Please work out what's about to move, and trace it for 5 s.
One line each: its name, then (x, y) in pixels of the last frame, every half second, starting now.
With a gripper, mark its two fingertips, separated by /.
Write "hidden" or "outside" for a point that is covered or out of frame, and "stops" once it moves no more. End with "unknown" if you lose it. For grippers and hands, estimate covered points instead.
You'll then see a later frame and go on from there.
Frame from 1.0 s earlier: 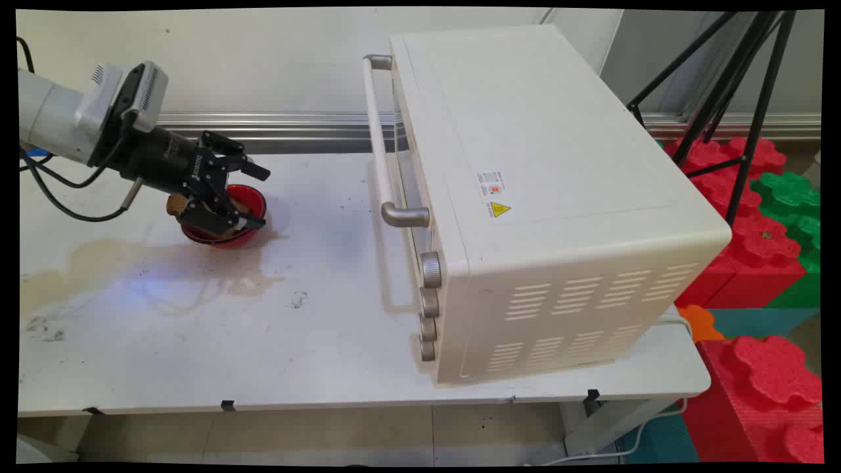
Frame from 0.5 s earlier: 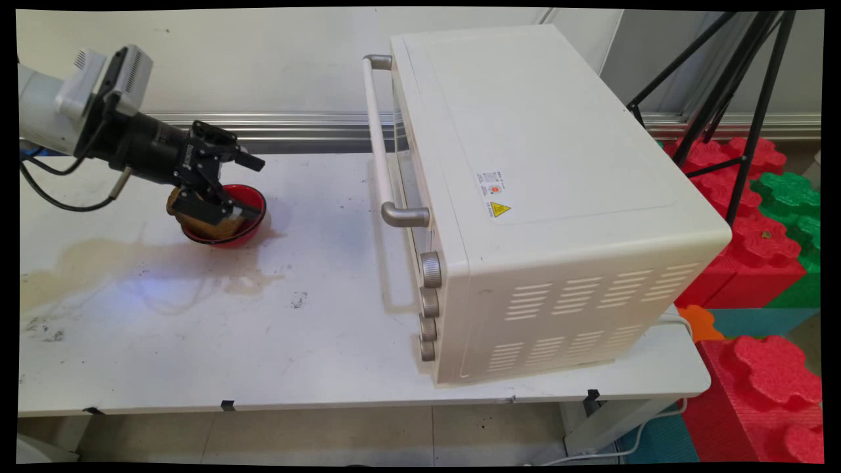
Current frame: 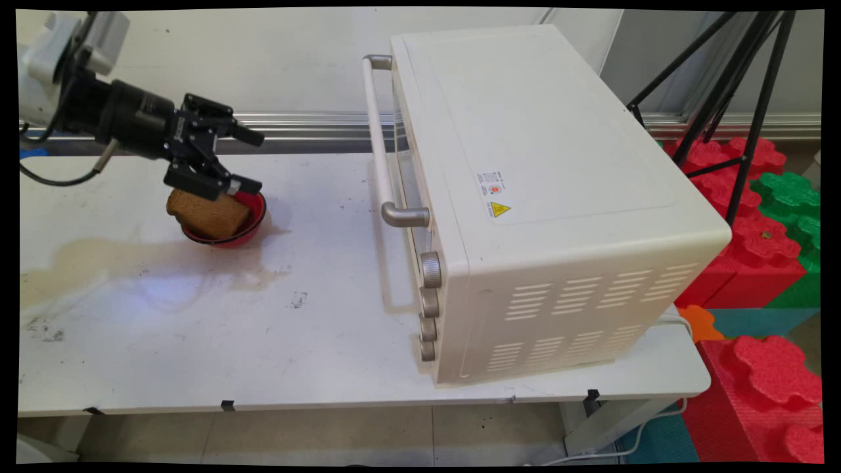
toaster oven glass door with handle: (406, 185) (406, 185) (406, 185) (406, 185) (406, 185) (406, 185) (406, 185) (406, 185) (402, 187) (395, 190) (384, 194)
black two-finger gripper: (263, 141)/(260, 188) (275, 108)/(273, 155) (297, 77)/(299, 123) (328, 63)/(333, 108) (353, 74)/(361, 118) (371, 87)/(378, 123) (384, 100)/(388, 124) (397, 113)/(398, 125) (395, 122)/(395, 131) (381, 134)/(378, 142) (359, 147)/(358, 155)

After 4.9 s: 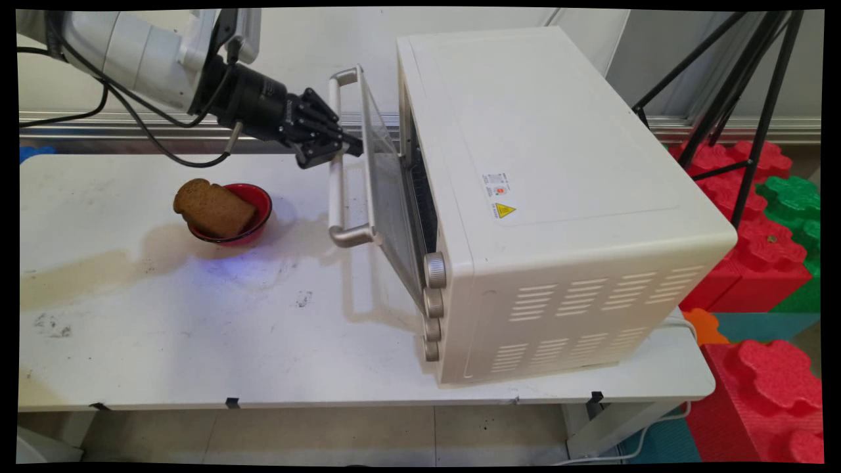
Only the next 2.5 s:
toaster oven glass door with handle: (386, 193) (370, 201) (354, 208) (345, 216) (340, 225) (335, 232)
black two-finger gripper: (361, 145)/(360, 152) (345, 164)/(343, 171) (329, 183)/(327, 191) (314, 201)/(310, 209) (300, 220)/(296, 227) (292, 232)/(288, 239)

